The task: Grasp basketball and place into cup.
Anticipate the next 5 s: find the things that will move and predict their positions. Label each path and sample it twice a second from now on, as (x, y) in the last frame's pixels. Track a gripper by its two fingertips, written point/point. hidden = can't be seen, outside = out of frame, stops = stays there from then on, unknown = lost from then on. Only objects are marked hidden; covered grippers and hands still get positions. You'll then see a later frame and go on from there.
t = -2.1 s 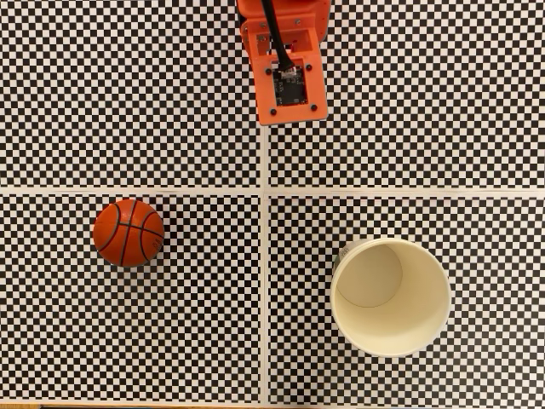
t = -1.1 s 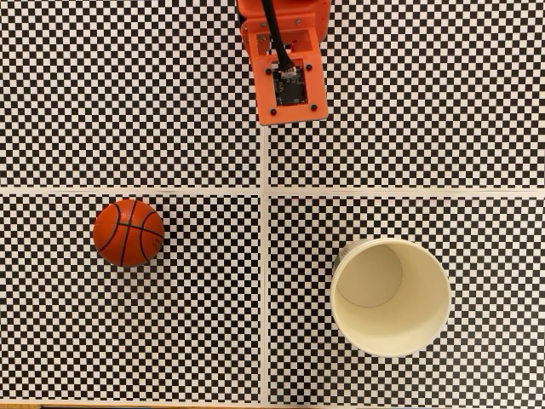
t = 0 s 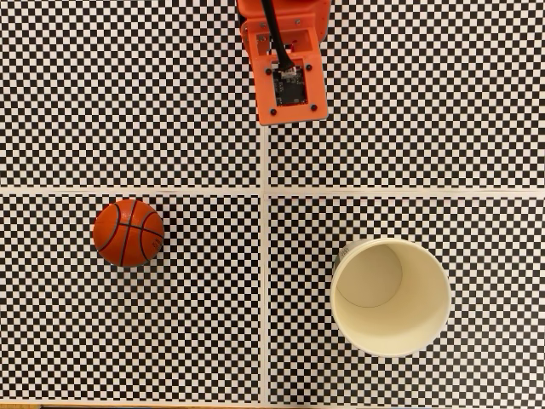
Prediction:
orange robot gripper: (275, 72)/(291, 71) (276, 72)/(292, 70) (272, 72)/(290, 72) (272, 75)/(290, 76) (268, 88)/(290, 90) (252, 137)/(277, 143) (212, 171)/(240, 181) (139, 185)/(175, 203) (91, 204)/(141, 234) (75, 214)/(135, 252) (79, 215)/(146, 255)

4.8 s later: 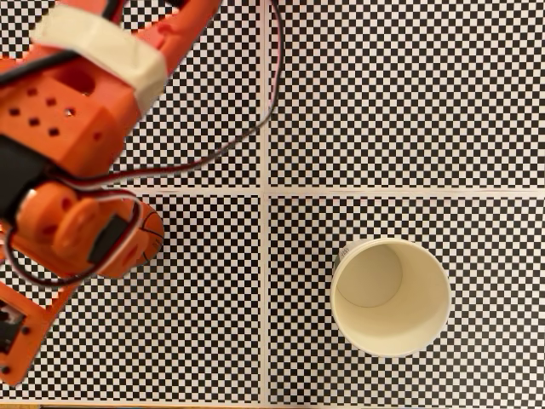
small orange basketball: (129, 233) hidden hidden hidden hidden hidden hidden (150, 319) (205, 335) (317, 348) (395, 328)
orange robot gripper: (71, 209)/(136, 250) (92, 225)/(160, 262) (96, 223)/(165, 258) (96, 217)/(165, 249) (100, 218)/(166, 251) (103, 217)/(164, 250) (109, 244)/(169, 275) (116, 289)/(179, 318) (172, 326)/(239, 350) (283, 341)/(352, 359) (361, 322)/(429, 337)

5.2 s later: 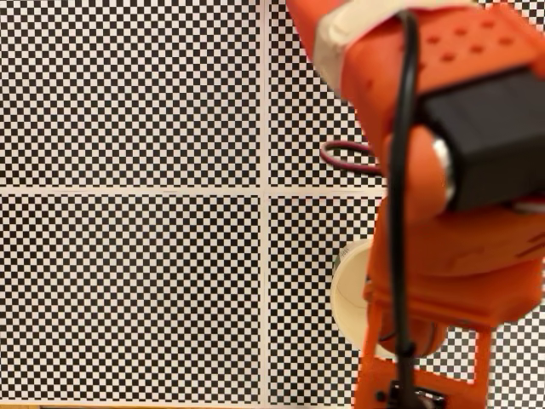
small orange basketball: (408, 318) (394, 319) (375, 309) (377, 293) (374, 285) hidden (376, 285) stops
orange robot gripper: (375, 313)/(443, 326) (362, 312)/(427, 328) (335, 291)/(418, 323) (337, 283)/(435, 318) (338, 269)/(445, 313) (354, 319)/(407, 339) (308, 290)/(345, 297) (265, 189)/(305, 195) (244, 83)/(286, 89) (252, 120)/(293, 123) (258, 134)/(291, 136)

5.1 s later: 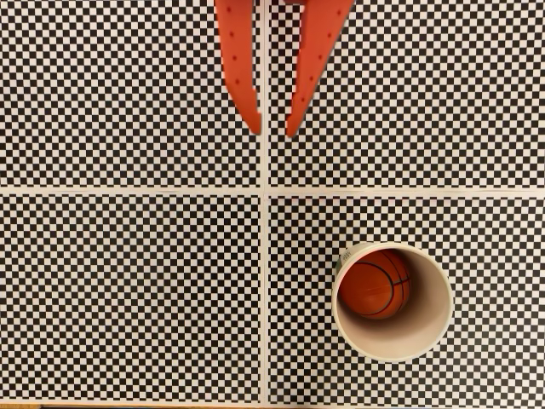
orange robot gripper: (258, 134)/(290, 135) (264, 151)/(292, 153) (269, 167)/(294, 168) (270, 148)/(292, 148) (269, 108)/(287, 108) (262, 89)/(280, 89) (261, 78)/(278, 80) (260, 67)/(276, 70) stops

